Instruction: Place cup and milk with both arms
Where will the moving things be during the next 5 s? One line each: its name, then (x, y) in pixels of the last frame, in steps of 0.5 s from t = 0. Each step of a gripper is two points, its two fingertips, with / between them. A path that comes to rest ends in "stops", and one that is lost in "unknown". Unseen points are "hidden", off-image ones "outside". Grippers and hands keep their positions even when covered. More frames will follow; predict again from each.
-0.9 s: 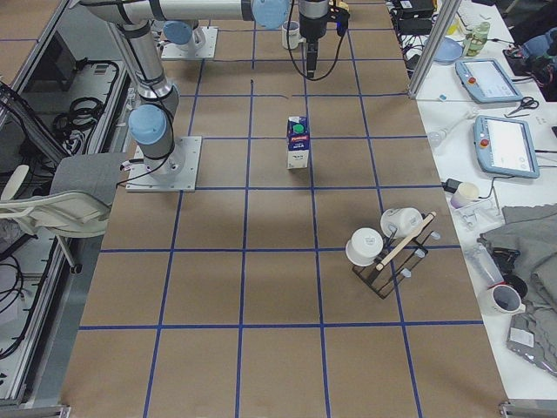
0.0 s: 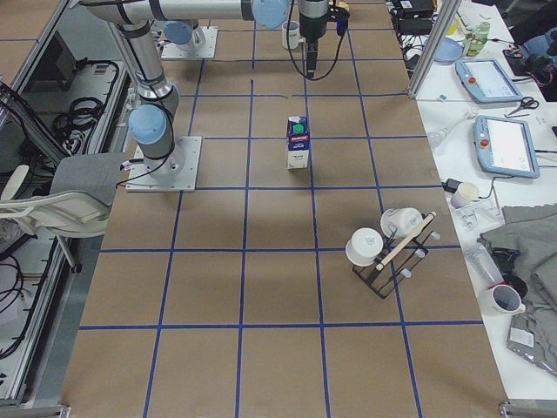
white cup: (292, 35) (292, 35) (292, 35) (292, 35) (292, 35) (292, 35) hidden hidden hidden (297, 31) (312, 40)
right gripper: (311, 78)/(311, 72) (311, 78)/(311, 72) (311, 78)/(311, 72) (311, 79)/(311, 73) (312, 87)/(312, 80) (311, 101)/(311, 94) (309, 124)/(308, 116) (306, 132)/(306, 124) (304, 134)/(304, 127) stops
left gripper: outside outside outside outside outside outside (291, 24)/(291, 19) (292, 24)/(292, 19) (293, 24)/(293, 20) (295, 24)/(295, 20) (311, 33)/(311, 29)

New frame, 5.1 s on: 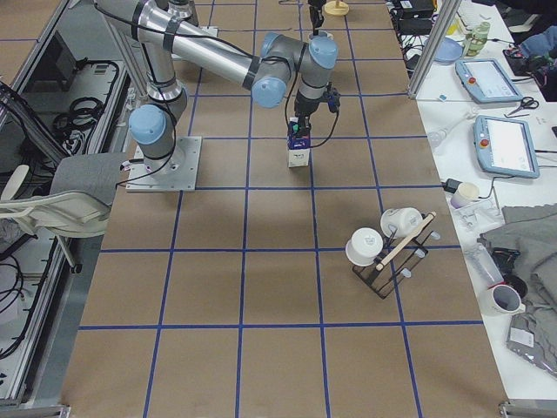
blue and white milk carton: (298, 141) (305, 138) (319, 131) (335, 123) (342, 113) (341, 100) (338, 86) stops
white cup: (318, 43) (333, 62) (336, 73) (337, 82) (337, 83) hidden hidden (338, 77) stops
right gripper: (302, 135)/(302, 129) (308, 131)/(308, 125) (323, 123)/(323, 117) (340, 114)/(339, 108) (347, 103)/(346, 96) (345, 89)/(344, 83) (341, 74)/(340, 69) (338, 74)/(338, 69) (337, 70)/(337, 64) (335, 66)/(336, 59) (325, 66)/(325, 59)
left gripper: (316, 36)/(316, 31) (329, 56)/(329, 51) (333, 66)/(333, 62) (336, 75)/(336, 71) (337, 76)/(337, 72) (338, 73)/(338, 69) (338, 70)/(338, 65) (338, 59)/(338, 54) outside outside outside

